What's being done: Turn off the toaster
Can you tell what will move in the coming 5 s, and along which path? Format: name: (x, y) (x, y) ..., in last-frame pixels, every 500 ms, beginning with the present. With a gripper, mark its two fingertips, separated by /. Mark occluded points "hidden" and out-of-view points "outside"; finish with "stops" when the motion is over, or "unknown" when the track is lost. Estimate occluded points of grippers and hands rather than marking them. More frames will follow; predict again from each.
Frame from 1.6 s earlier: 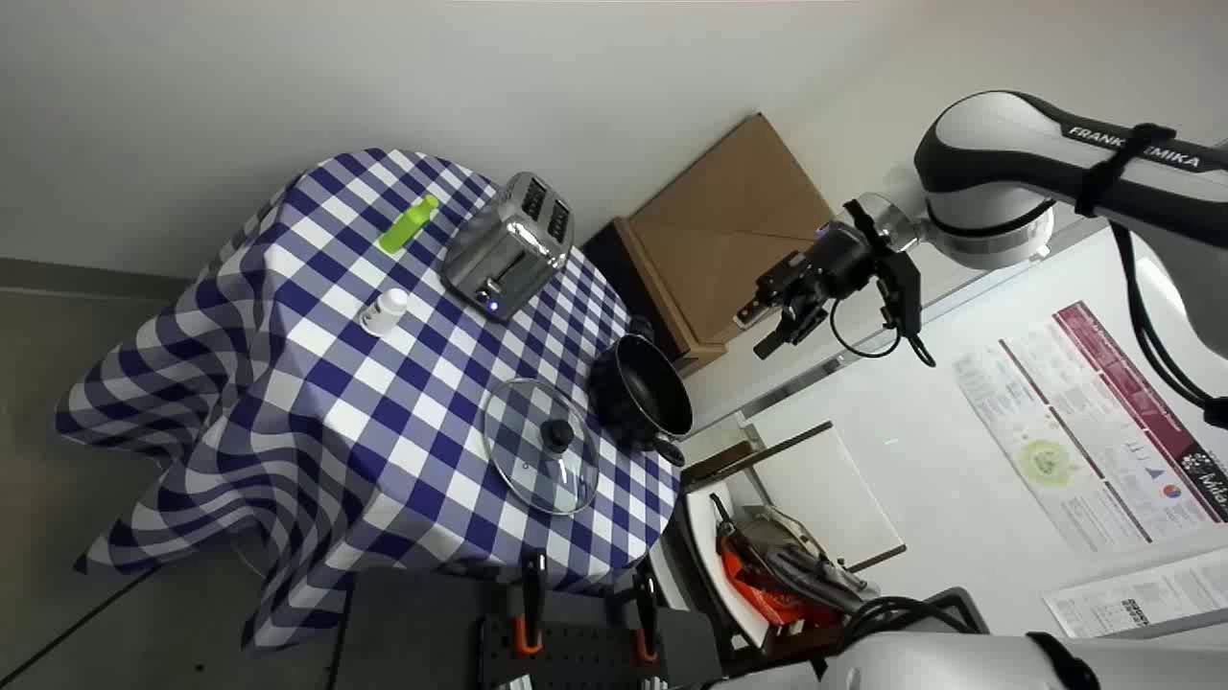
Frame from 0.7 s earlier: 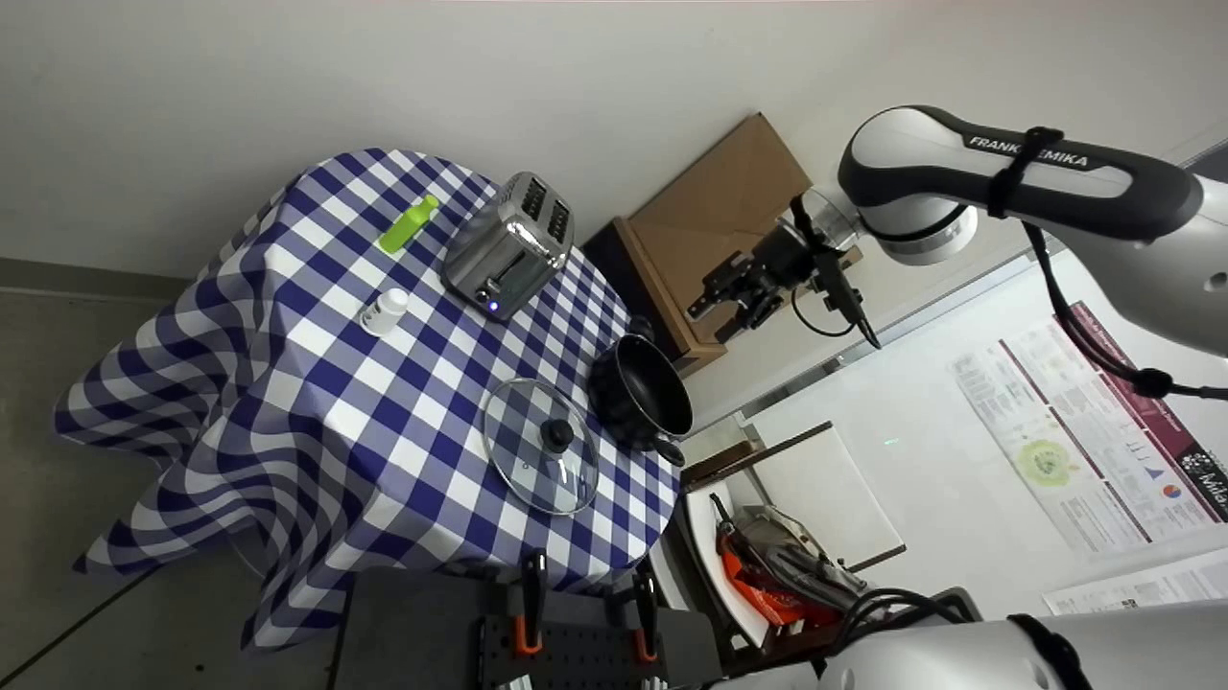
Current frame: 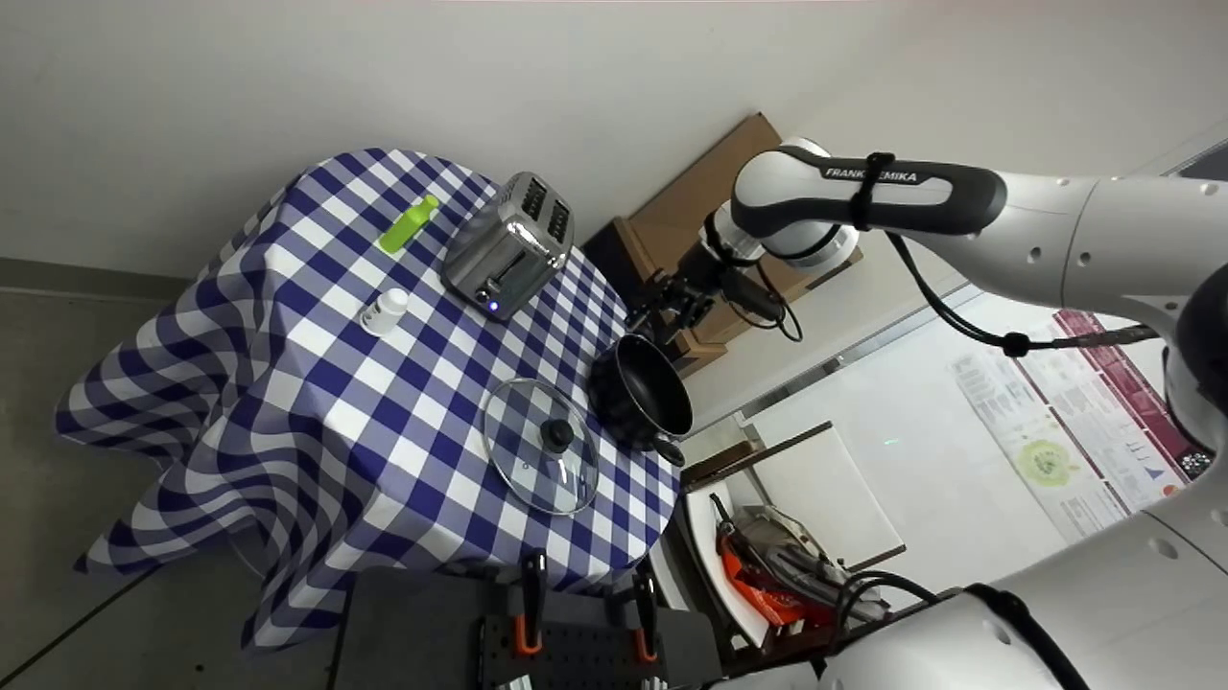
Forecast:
gripper: (661, 341)/(628, 330) (616, 345)/(580, 337) (579, 323)/(540, 318) (572, 297)/(530, 294) (561, 307)/(518, 303) (554, 318)/(510, 314) (547, 328)/(504, 325) (541, 332)/(498, 326) (535, 322)/(493, 315) stops

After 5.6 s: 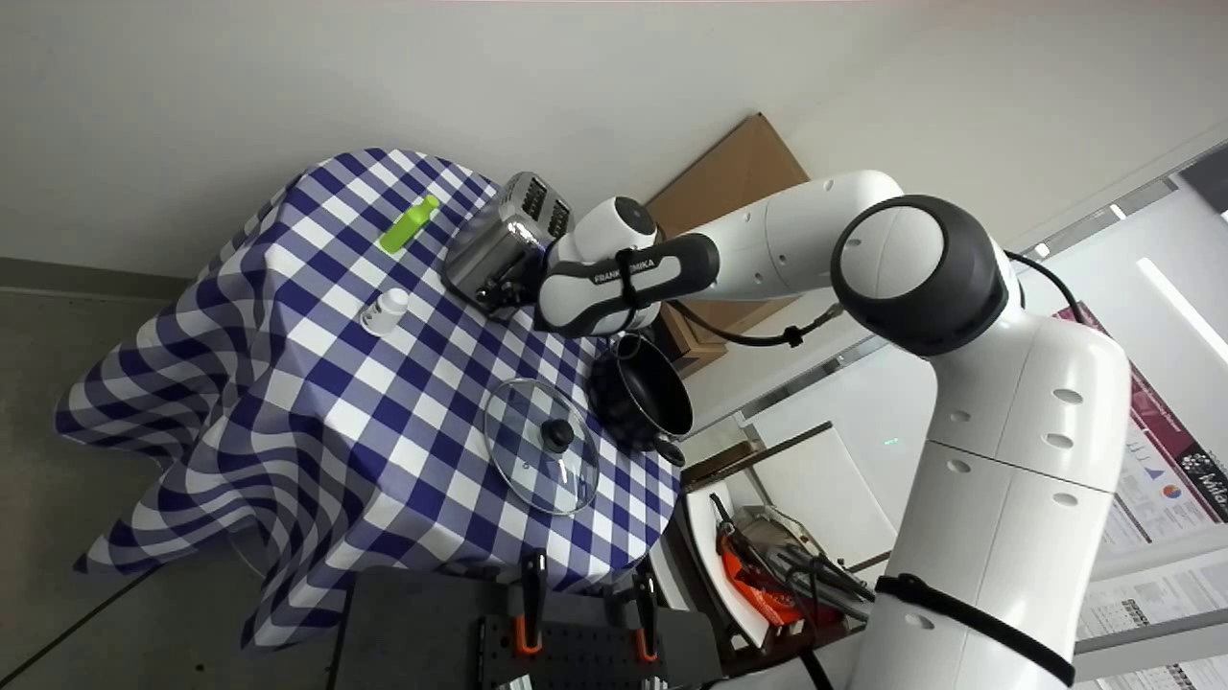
gripper: (534, 316)/(492, 312) (536, 311)/(494, 307) (537, 308)/(495, 305) (540, 311)/(499, 308) (540, 318)/(499, 314) (541, 317)/(500, 313) (537, 319)/(496, 315) (535, 308)/(494, 304) (531, 309)/(491, 302) (580, 316)/(546, 295) (624, 338)/(586, 304)

